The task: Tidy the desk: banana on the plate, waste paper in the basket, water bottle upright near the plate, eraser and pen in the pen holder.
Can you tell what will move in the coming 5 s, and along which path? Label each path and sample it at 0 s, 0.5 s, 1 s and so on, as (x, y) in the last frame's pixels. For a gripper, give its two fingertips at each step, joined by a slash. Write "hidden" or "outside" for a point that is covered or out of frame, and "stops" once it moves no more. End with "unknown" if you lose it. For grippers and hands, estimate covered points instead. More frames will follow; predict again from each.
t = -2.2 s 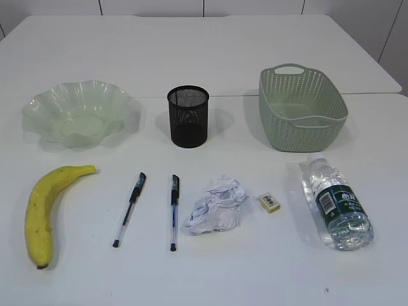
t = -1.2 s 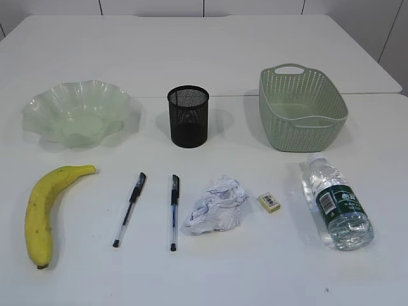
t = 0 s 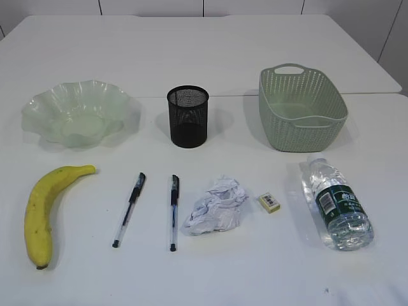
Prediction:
yellow banana: (46, 208) (46, 208) (46, 208) (46, 208) (46, 208) (46, 208) (46, 209) (47, 209) (47, 209) (46, 210) (60, 158)
robot's left gripper: outside outside outside outside (9, 169)/(38, 164) (28, 183)/(55, 179) (33, 194)/(60, 191) (37, 199)/(63, 195) (38, 201)/(61, 198) (36, 206)/(53, 204) (25, 162)/(43, 160)

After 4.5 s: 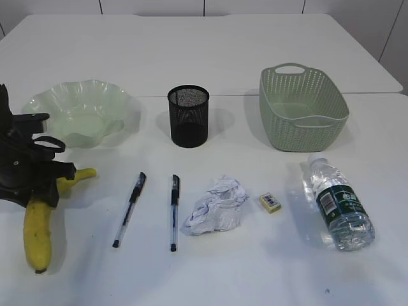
yellow banana: (45, 212) (60, 160) (74, 107) (83, 90) (88, 95) (93, 101) (98, 111) stops
robot's left gripper: (37, 206)/(53, 204) (25, 165)/(43, 163) (53, 96)/(69, 91) (68, 83)/(81, 76) (78, 105)/(88, 96) (80, 104)/(90, 94) (79, 110)/(92, 98) (75, 105)/(90, 93) (42, 97)/(61, 93) (29, 103)/(49, 102) outside/(15, 155)

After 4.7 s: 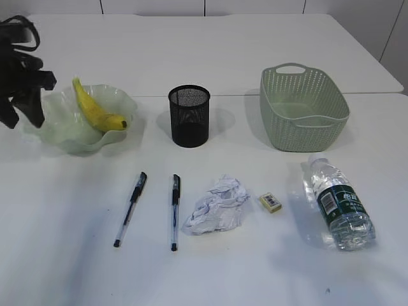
crumpled white paper: (217, 207) (217, 207) (217, 207) (217, 207) (217, 207) (214, 209) (212, 211) (209, 213) (211, 202) (230, 164) (275, 106)
robot's left gripper: (18, 122)/(39, 121) outside outside outside outside stops
robot's right gripper: outside outside (407, 163)/outside (350, 131)/(385, 127) (259, 156)/(280, 140) (226, 191)/(237, 169) (224, 213)/(233, 190) (226, 216)/(229, 208) (229, 204)/(229, 203) (256, 166)/(256, 166) (295, 114)/(296, 114)

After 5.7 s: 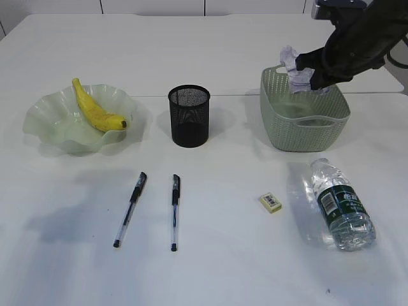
crumpled white paper: (303, 72) (296, 87) (294, 98) (293, 109) (291, 118) stops
robot's right gripper: (318, 85)/(318, 85) (309, 99)/(315, 99) (299, 92)/(318, 93) (306, 68)/(326, 70) (325, 76)/(348, 76) (333, 75)/(358, 75) (329, 153)/(354, 151) (315, 171)/(346, 168) (318, 172)/(351, 169) (316, 180)/(347, 177) (312, 175)/(344, 172)

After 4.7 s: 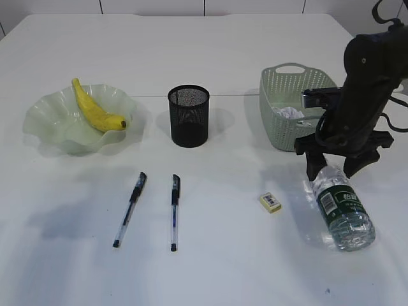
water bottle with green label: (340, 203) (340, 203) (340, 204) (341, 205) (345, 202) (352, 183) (363, 154) (355, 139) (315, 151) (278, 159) (239, 121)
robot's right gripper: (314, 178)/(346, 175) (311, 174)/(343, 171) (311, 183)/(342, 180) (313, 188)/(341, 185) (317, 189)/(339, 187) (322, 166)/(344, 163) (331, 138)/(355, 135) (327, 110)/(351, 106) (269, 146)/(288, 135) (244, 134)/(262, 123) (210, 85)/(229, 76)

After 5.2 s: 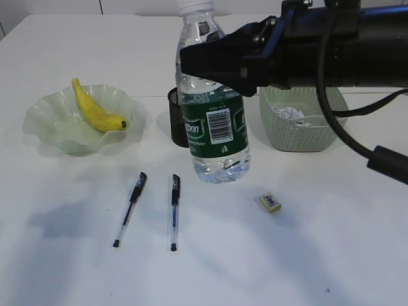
water bottle with green label: (212, 94) (204, 103) (204, 103) (206, 102) (209, 101) (210, 98) (203, 90) (192, 87) (177, 91) (142, 86) (132, 95)
robot's left gripper: outside outside outside/(6, 148) outside/(20, 135) (39, 101)/(58, 101) (102, 95)/(117, 102) (131, 101)/(147, 117) (141, 100)/(157, 116) (146, 96)/(158, 112) stops
robot's right gripper: (186, 61)/(204, 53) (177, 76)/(195, 68) (177, 75)/(195, 68) (180, 76)/(197, 67) (184, 76)/(201, 67) (185, 76)/(203, 66) (182, 54)/(200, 44) (165, 52)/(182, 41) (147, 53)/(163, 41) (101, 49)/(119, 34) (97, 57)/(115, 43)

